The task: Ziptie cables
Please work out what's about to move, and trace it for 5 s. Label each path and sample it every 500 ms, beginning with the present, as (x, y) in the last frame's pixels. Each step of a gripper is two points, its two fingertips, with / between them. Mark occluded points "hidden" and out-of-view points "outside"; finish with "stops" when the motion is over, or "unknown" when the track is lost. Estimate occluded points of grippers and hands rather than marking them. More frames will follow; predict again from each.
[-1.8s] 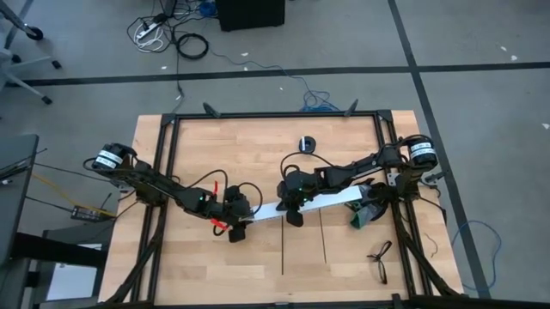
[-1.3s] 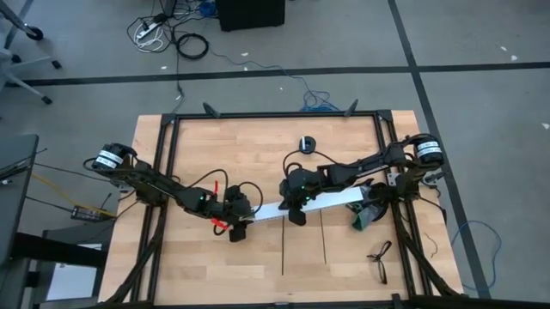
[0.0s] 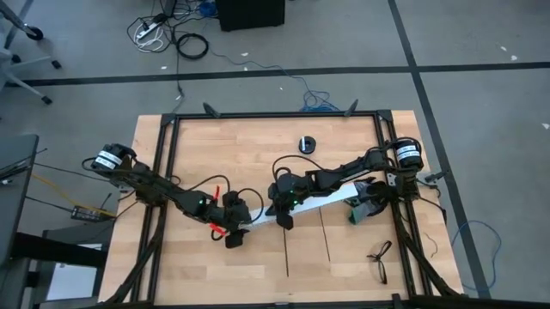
white slotted cable duct: (298, 205) (298, 205) (297, 205) (293, 207) (290, 207) (288, 204) (286, 202) stops

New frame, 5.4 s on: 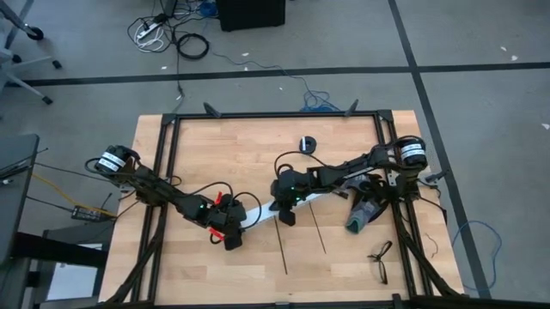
black zip tie: (316, 225) (315, 223) (315, 220) (315, 214) (315, 214) (313, 215) (314, 217) stops
robot's right gripper: (272, 211)/(272, 211) (265, 212)/(265, 212) (267, 209)/(267, 209) (263, 205)/(263, 205) (265, 200)/(265, 200) (268, 207)/(268, 207) (262, 212)/(262, 212) (274, 204)/(274, 204) (268, 211)/(268, 211) (266, 206)/(266, 206) (273, 205)/(273, 205)

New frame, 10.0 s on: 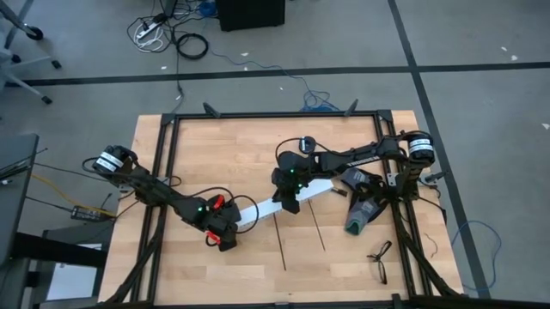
long black zip tie: (279, 239) (279, 239) (279, 238) (279, 235) (274, 235) (273, 235) (273, 232) (272, 232) (268, 233) stops
robot's left gripper: (232, 218)/(236, 231) (220, 223)/(223, 237) (228, 222)/(232, 234) (233, 221)/(237, 235) (224, 218)/(227, 234) (218, 210)/(221, 226) (223, 203)/(227, 219) (227, 204)/(230, 217) (230, 204)/(233, 214) (229, 207)/(232, 217) (225, 200)/(227, 213)

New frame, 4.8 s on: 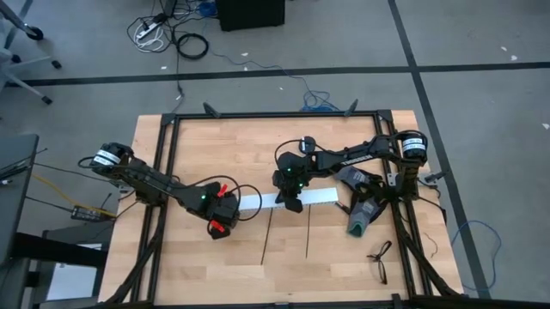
white slotted cable duct: (278, 200) (277, 200) (278, 200) (279, 200) (281, 200) (284, 201) (284, 201) (285, 201) (287, 199) stops
long black zip tie: (267, 233) (267, 233) (267, 233) (269, 233) (272, 234) (275, 234) (276, 234) (278, 234) (282, 233) stops
black zip tie: (308, 227) (308, 227) (308, 227) (310, 228) (312, 228) (316, 228) (317, 228) (319, 227) (322, 224) stops
black cable with plug: (284, 204) (284, 204) (285, 204) (286, 204) (288, 205) (291, 205) (291, 205) (292, 205) (294, 203) stops
robot's left gripper: (223, 206)/(225, 218) (222, 199)/(224, 212) (225, 199)/(226, 211) (228, 199)/(229, 211) (231, 200)/(232, 212) (233, 200)/(234, 213) (234, 200)/(235, 213) (236, 201)/(237, 213) stops

